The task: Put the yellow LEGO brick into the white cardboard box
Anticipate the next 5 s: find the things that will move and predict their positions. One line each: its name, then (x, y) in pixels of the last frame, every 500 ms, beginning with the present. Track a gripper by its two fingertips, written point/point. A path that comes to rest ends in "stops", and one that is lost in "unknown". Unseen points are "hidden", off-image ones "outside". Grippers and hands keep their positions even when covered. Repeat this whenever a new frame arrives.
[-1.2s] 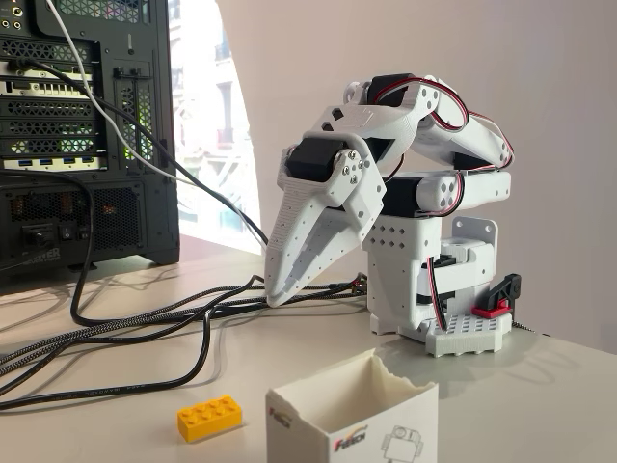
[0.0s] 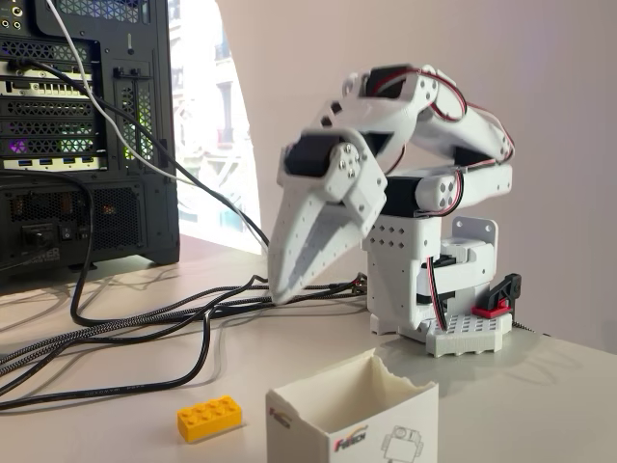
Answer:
yellow LEGO brick: (209, 419) (209, 419) (209, 419) (209, 419) (209, 419) (209, 419) (209, 419) (211, 420) (226, 414) (221, 357) (223, 301)
gripper: (275, 296)/(275, 296) (249, 279)/(249, 279) (198, 332)/(198, 331) (195, 350)/(191, 348) (234, 383)/(184, 363) (241, 404)/(175, 369) (236, 436)/(183, 396) (229, 448)/(201, 427) (231, 440)/(212, 429) (216, 368)/(190, 362) (285, 306)/(250, 298)

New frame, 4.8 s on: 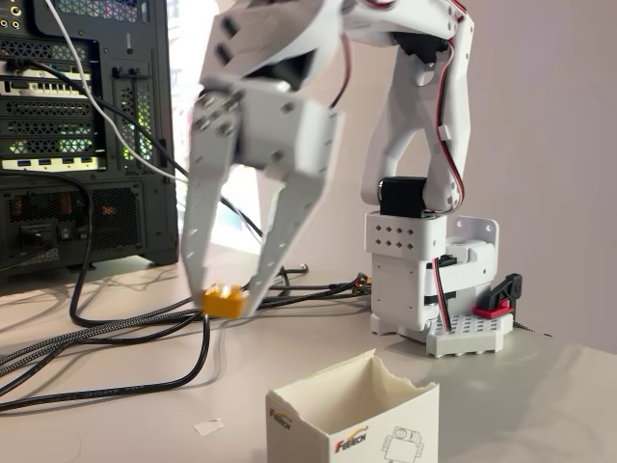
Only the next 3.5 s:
white cardboard box: (352, 423) (346, 422) (339, 420) (351, 425) stops
gripper: (237, 317)/(205, 311) (349, 306)/(311, 297) (356, 304)/(294, 287) (301, 295)/(301, 295) (272, 314)/(272, 314) (274, 305)/(274, 305) (272, 295)/(272, 295) (272, 295)/(272, 295)

